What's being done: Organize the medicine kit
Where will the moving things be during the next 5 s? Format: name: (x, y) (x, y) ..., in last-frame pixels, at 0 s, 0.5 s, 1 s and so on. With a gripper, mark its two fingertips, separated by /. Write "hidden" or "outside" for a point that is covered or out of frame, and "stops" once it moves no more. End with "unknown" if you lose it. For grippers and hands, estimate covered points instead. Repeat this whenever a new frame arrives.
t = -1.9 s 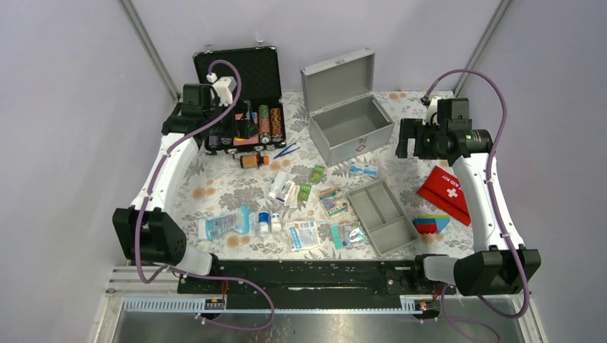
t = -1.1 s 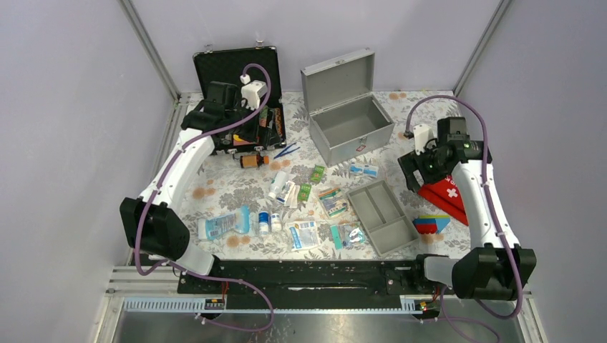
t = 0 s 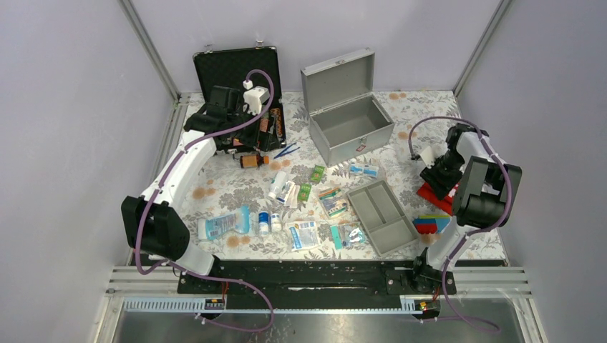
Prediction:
red first aid pouch: (448, 195) (447, 197) (426, 145) (367, 104) (328, 94) (315, 93) (314, 96) (313, 102) (283, 115) (261, 134) (240, 154)
robot's left gripper: (258, 137)/(280, 146) (257, 137)/(279, 145) (259, 134)/(281, 142) (283, 114)/(303, 122) (289, 105)/(313, 116) (291, 92)/(314, 105) (297, 81)/(308, 88) (299, 85)/(299, 85) (269, 100)/(269, 101) (251, 132)/(252, 132) (230, 146)/(231, 146)
robot's right gripper: (439, 200)/(446, 192) (441, 208)/(443, 206) (440, 152)/(440, 152) (360, 110)/(360, 110) (309, 90)/(309, 90) (305, 86)/(305, 86) (302, 85)/(302, 85) (296, 79)/(308, 84) (320, 112)/(330, 112) (356, 181)/(360, 171) (323, 178)/(327, 168)

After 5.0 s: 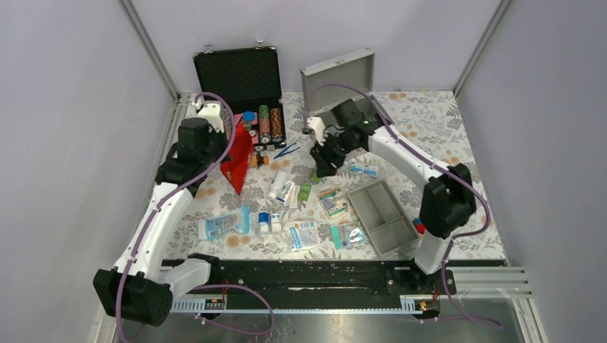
red first aid pouch: (238, 155) (206, 135) (195, 138) (189, 142) (199, 139) (222, 140) (230, 144) (232, 149) (231, 156) (238, 154) (263, 148)
large clear and blue plastic bag: (225, 225) (225, 225) (225, 225) (222, 227) (271, 189) (316, 205) (324, 217) (322, 221) (322, 222) (323, 213) (326, 183)
robot's left gripper: (227, 145)/(228, 145) (192, 126)/(193, 126) (173, 131)/(173, 130) (176, 134)/(176, 134) (185, 128)/(186, 128) (213, 129)/(214, 129) (226, 127)/(227, 126) (224, 136)/(224, 136) (221, 143)/(222, 143) (220, 144)/(220, 144) (233, 138)/(233, 138)
robot's right gripper: (317, 176)/(321, 166) (259, 202)/(266, 195) (243, 217)/(253, 212) (239, 213)/(240, 213) (264, 177)/(264, 177) (333, 195)/(333, 195) (350, 214)/(355, 202) (322, 213)/(324, 199) (317, 215)/(319, 200) (314, 216)/(315, 208) (315, 194)/(315, 194)

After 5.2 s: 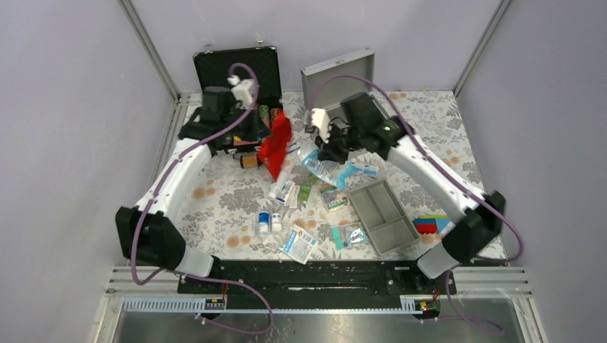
red first aid pouch: (275, 145) (311, 176) (305, 176) (299, 170) (302, 169) (307, 170) stops
large clear and blue plastic bag: (328, 169) (310, 148) (315, 138) (320, 124) (319, 129) (314, 136) (307, 134) (310, 133) (309, 145) (307, 158) (307, 165)
robot's left gripper: (272, 133)/(272, 133) (318, 160)/(318, 160) (306, 168)/(306, 168) (299, 159)/(299, 159) (300, 145)/(300, 145) (309, 148)/(310, 149) (307, 153)/(307, 153) (305, 152)/(305, 152) (306, 152)/(306, 152) (304, 151)/(305, 150) (311, 156)/(311, 156)
robot's right gripper: (318, 158)/(318, 158) (316, 144)/(316, 144) (316, 133)/(316, 133) (323, 121)/(323, 121) (330, 127)/(330, 127) (317, 131)/(317, 131) (309, 128)/(309, 128) (317, 129)/(317, 129) (312, 139)/(312, 139) (312, 151)/(312, 151) (309, 168)/(309, 168)

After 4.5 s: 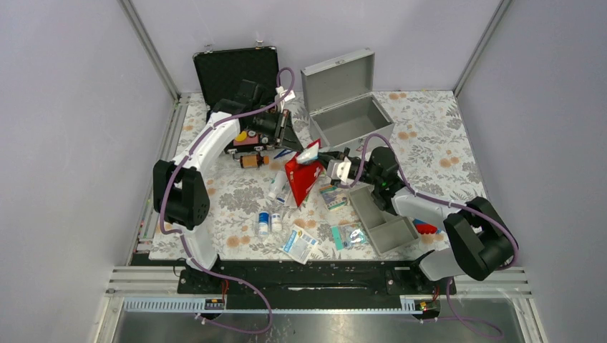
red first aid pouch: (304, 173) (306, 173) (308, 173) (308, 175) (307, 177) (307, 175) (300, 165) (291, 157) stops
large clear and blue plastic bag: (307, 159) (307, 165) (307, 172) (307, 174) (308, 175) (308, 173) (303, 164) (293, 156) stops
robot's left gripper: (304, 150)/(305, 150) (311, 157)/(312, 157) (310, 168)/(311, 168) (310, 169)/(310, 169) (311, 163)/(311, 163) (310, 159)/(310, 158) (298, 150)/(298, 150) (289, 144)/(290, 144) stops
robot's right gripper: (312, 153)/(312, 153) (309, 167)/(309, 167) (310, 174)/(310, 174) (315, 170)/(315, 170) (317, 181)/(310, 167) (333, 157)/(333, 141) (360, 178)/(362, 170) (363, 176)/(365, 165) (368, 181)/(370, 172) (371, 174)/(371, 173) (364, 157)/(364, 157)

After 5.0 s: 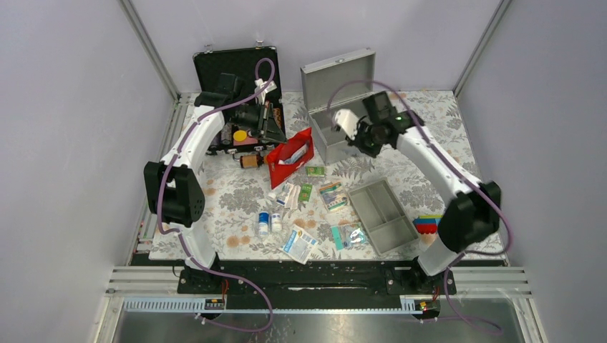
red first aid pouch: (289, 158) (291, 148) (293, 139) (294, 129) (296, 139) (297, 149) stops
large clear and blue plastic bag: (293, 156) (294, 147) (295, 139) (295, 130) hidden hidden hidden hidden (303, 152) stops
small blue and white packet: hidden hidden hidden (304, 129) (306, 137) (308, 145) stops
robot's left gripper: (287, 141)/(288, 141) (284, 121)/(284, 121) (295, 113)/(296, 113) (294, 115)/(294, 114) (300, 121)/(301, 121) (306, 126)/(306, 126) (307, 133)/(307, 133) (298, 133)/(298, 133) (297, 137)/(298, 137) stops
robot's right gripper: (362, 151)/(362, 151) (328, 120)/(328, 120) (302, 111)/(302, 111) (302, 119)/(302, 119) (308, 131)/(308, 131) (303, 146)/(303, 146) (299, 148)/(307, 149) (307, 136)/(316, 134) (318, 147)/(328, 146) (315, 152)/(324, 152) (315, 153)/(315, 153)

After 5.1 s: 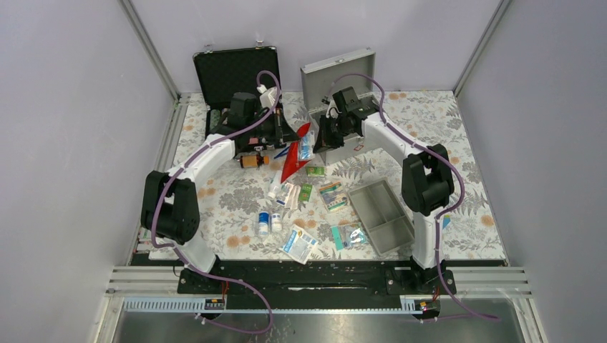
red first aid pouch: (298, 153) (303, 153) (308, 150) (306, 149) (306, 153) (306, 153) (301, 154) (296, 158) (303, 156) (291, 158) (270, 154)
large clear and blue plastic bag: (301, 153) (304, 153) (306, 153) hidden hidden (305, 152) hidden hidden (304, 152) (295, 154) (274, 149)
small blue and white packet: (306, 149) (308, 148) (309, 148) hidden (309, 146) (308, 147) hidden hidden (307, 146) (299, 149) (278, 144)
robot's left gripper: (300, 138)/(301, 138) (304, 139)/(305, 139) (305, 133)/(305, 133) (308, 136)/(308, 136) (303, 135)/(304, 135) (302, 138)/(303, 138) (303, 138)/(303, 138) (301, 140)/(301, 140) (298, 136)/(298, 136) (289, 144)/(290, 144) (260, 133)/(260, 133)
robot's right gripper: (314, 152)/(314, 152) (315, 137)/(315, 137) (315, 143)/(315, 143) (309, 147)/(309, 147) (318, 149)/(318, 149) (313, 139)/(313, 139) (302, 148)/(302, 148) (301, 156)/(301, 156) (299, 145)/(313, 143) (322, 148)/(333, 142) (328, 173)/(331, 164)

